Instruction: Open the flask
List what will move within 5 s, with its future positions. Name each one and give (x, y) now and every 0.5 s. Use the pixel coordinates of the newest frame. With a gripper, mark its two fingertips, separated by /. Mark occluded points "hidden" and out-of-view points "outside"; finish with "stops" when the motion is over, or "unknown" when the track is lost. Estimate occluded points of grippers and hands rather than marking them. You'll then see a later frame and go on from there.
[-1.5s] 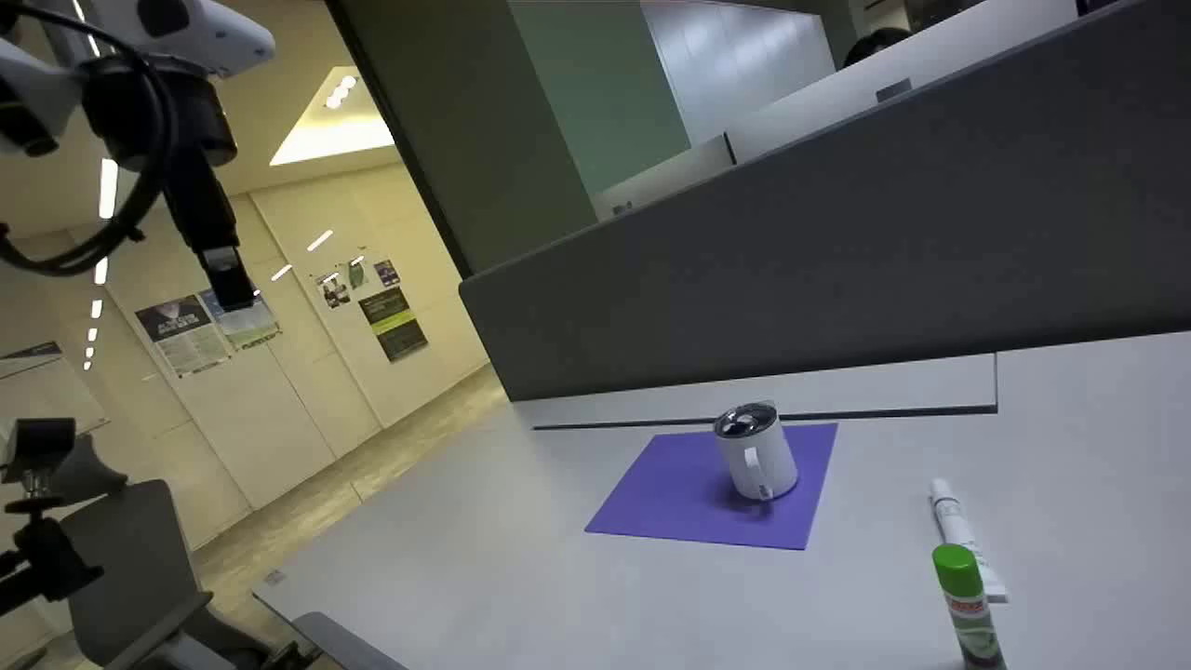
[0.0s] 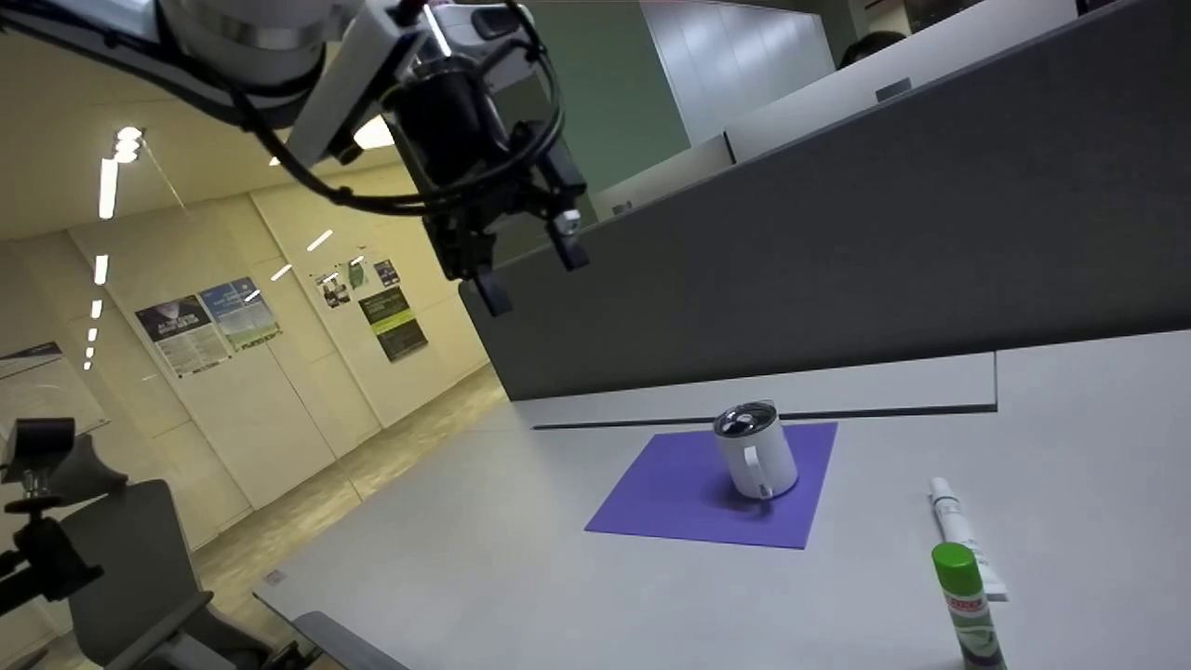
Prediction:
gripper: (582, 268)/(510, 312) (724, 260)/(637, 315) (730, 254)/(643, 310) (735, 249)/(649, 305) (770, 173)/(709, 239) (755, 239)/(733, 265) (754, 312)/(753, 313) (756, 311)/(756, 311) (751, 329)/(751, 329) (731, 386)/(731, 387) (734, 416)/(734, 416)

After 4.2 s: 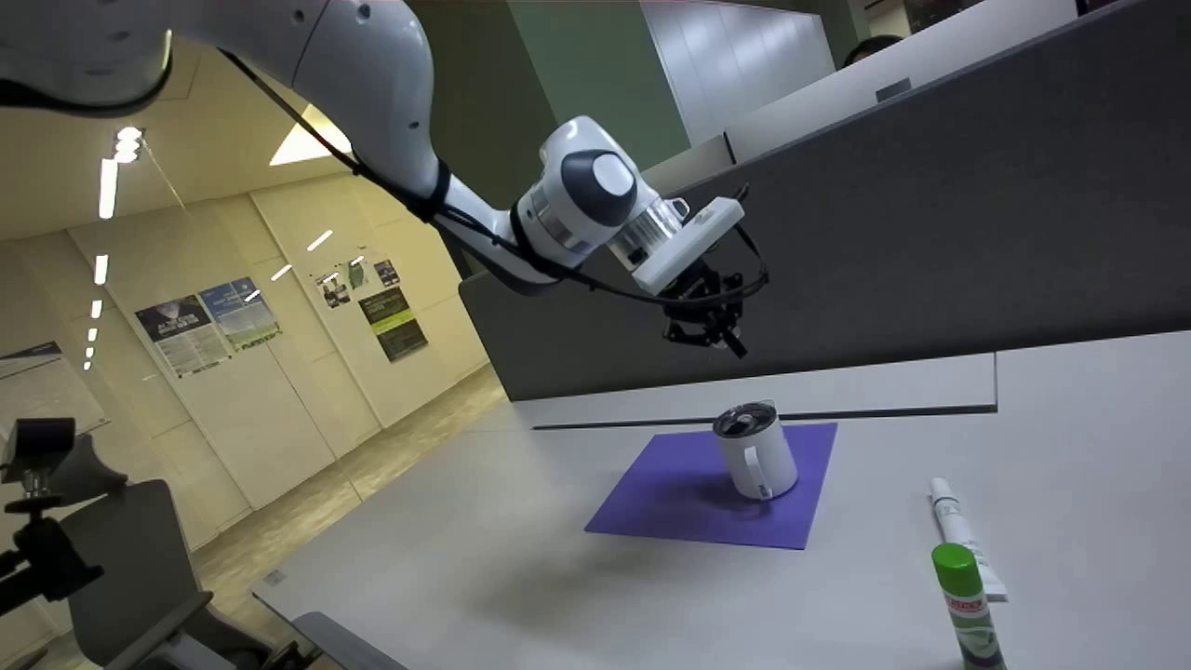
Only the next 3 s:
gripper: (742, 354)/(742, 354) (731, 401)/(731, 401) (734, 424)/(734, 425) (734, 426)/(734, 426) (740, 421)/(740, 421) (741, 415)/(741, 415) (734, 349)/(723, 357)

